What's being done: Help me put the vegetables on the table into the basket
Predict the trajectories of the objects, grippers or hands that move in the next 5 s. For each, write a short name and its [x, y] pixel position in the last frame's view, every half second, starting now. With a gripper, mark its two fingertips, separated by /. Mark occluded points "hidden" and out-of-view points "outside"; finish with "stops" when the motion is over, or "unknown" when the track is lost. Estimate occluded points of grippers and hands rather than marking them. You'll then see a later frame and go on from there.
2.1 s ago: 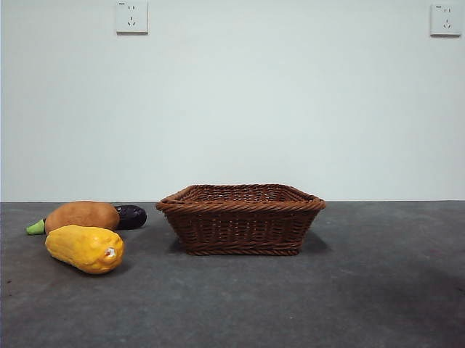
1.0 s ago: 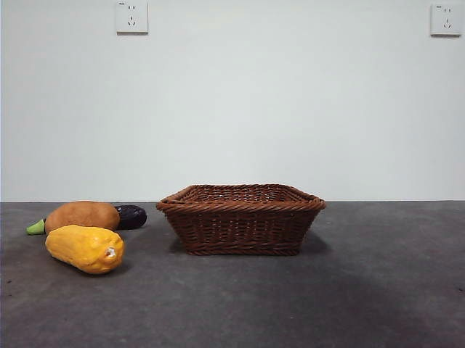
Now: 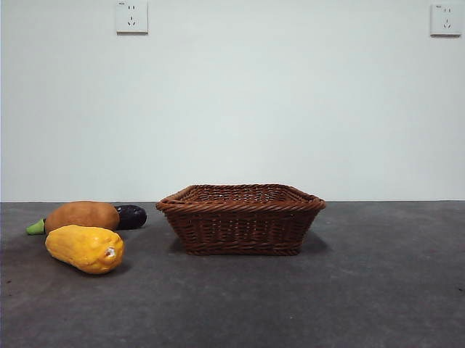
brown wicker basket: [240, 218] [240, 218] [240, 218] [240, 218] [243, 218] [254, 197] [287, 86] [316, 10] [316, 9] [320, 23] [285, 82]
yellow squash: [85, 249] [85, 249] [85, 249] [85, 249] [85, 249] [85, 249] [85, 249] [85, 249] [79, 251] [66, 193] [112, 122]
left gripper: outside outside outside outside [0, 36]/[6, 19] [0, 64]/[14, 42] [4, 145]/[51, 113] [24, 246]/[112, 212] [45, 259]/[105, 234] [50, 191]/[92, 186] [95, 114]/[142, 114]
right gripper: outside outside outside [290, 120]/[339, 143] [275, 190]/[310, 201] [288, 186]/[295, 187] [301, 94]/[308, 96] outside outside outside outside

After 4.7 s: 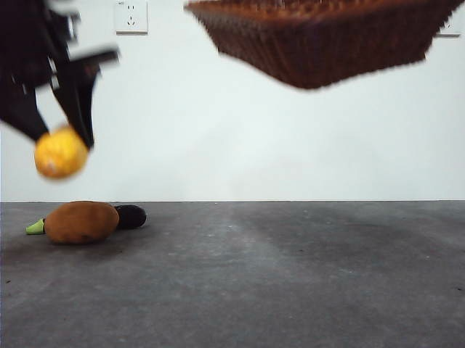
brown wicker basket: [322, 33] [261, 113] [224, 166] [223, 169] [274, 138] [291, 30] [298, 0] [299, 0] [307, 25] [310, 155] [285, 170]
yellow squash: [61, 153] [145, 102] [217, 101] [247, 155] [293, 127] hidden hidden hidden hidden [324, 145] [304, 157]
brown potato: [81, 223] [81, 223] [81, 223] [81, 223] [81, 223] [81, 223] [85, 219] [91, 222] [76, 175] [85, 49] [167, 112]
left gripper: [46, 142]/[91, 148] [126, 97]/[174, 93] [195, 101]/[243, 91] [217, 159]/[278, 134] [94, 93]/[139, 86] [69, 166]/[82, 170] [88, 227]/[97, 238] [94, 226]/[103, 236] [84, 176]/[94, 186] [78, 52]/[107, 56] [158, 120]/[191, 126]
right gripper: outside outside [269, 146]/[277, 148] [268, 146]/[276, 148] [305, 112]/[313, 114] outside outside outside outside [329, 129]/[337, 131] [308, 139]/[317, 141]

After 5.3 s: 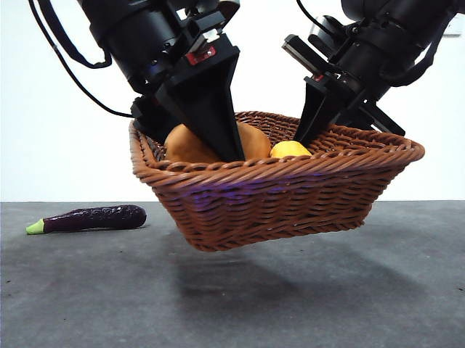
brown wicker basket: [269, 179] [269, 173] [259, 28] [298, 4] [309, 0] [308, 11] [300, 78] [286, 182] [263, 212] [263, 215] [259, 210]
yellow squash: [292, 165] [292, 164] hidden hidden hidden hidden hidden [301, 183] [293, 186] [300, 186] [295, 184]
brown potato: [217, 150] [227, 149] hidden hidden hidden hidden [256, 53] [222, 151] [196, 177] [199, 184] [196, 182]
purple eggplant: [89, 220] [89, 220] [89, 220] [89, 220] [88, 220] [83, 202] [73, 111] [98, 43] [170, 103] [191, 145] [192, 151]
left gripper: [207, 161]/[242, 168] [129, 60]/[169, 53] [77, 124]/[104, 131] [104, 200]/[118, 207] [108, 217]/[117, 226] [101, 200]/[109, 206] [95, 109]/[106, 116] [125, 44]/[142, 52] [188, 114]/[203, 109] [198, 163]/[218, 147] [197, 151]/[218, 133]
right gripper: [295, 144]/[304, 146] [295, 144]/[304, 146] outside outside outside outside [320, 58]/[329, 60] [306, 145]/[315, 147] [287, 163]/[297, 165] [287, 162]/[296, 164] [283, 159]/[293, 162]

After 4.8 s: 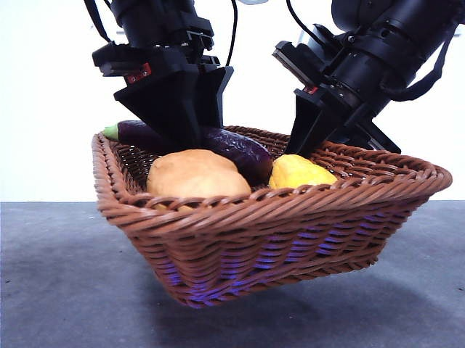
brown wicker basket: [262, 212] [257, 205] [302, 142] [403, 150] [396, 226] stops
yellow squash: [302, 183] [285, 184] [318, 136] [416, 141] [422, 218] [417, 223] stops
brown potato: [198, 184] [192, 177] [245, 126] [354, 139] [365, 213] stops
purple eggplant: [193, 147] [191, 157] [248, 124] [354, 133] hidden hidden hidden hidden hidden hidden hidden
left gripper: [193, 167]/[219, 149] [203, 121]/[214, 106] [101, 34]/[118, 18] outside outside outside outside outside outside outside outside
right gripper: [286, 159]/[295, 162] [281, 159]/[290, 161] [329, 121]/[337, 123] [424, 126]/[432, 128] [425, 203]/[436, 205] [406, 201]/[458, 203] [456, 14]/[464, 29] outside outside outside outside

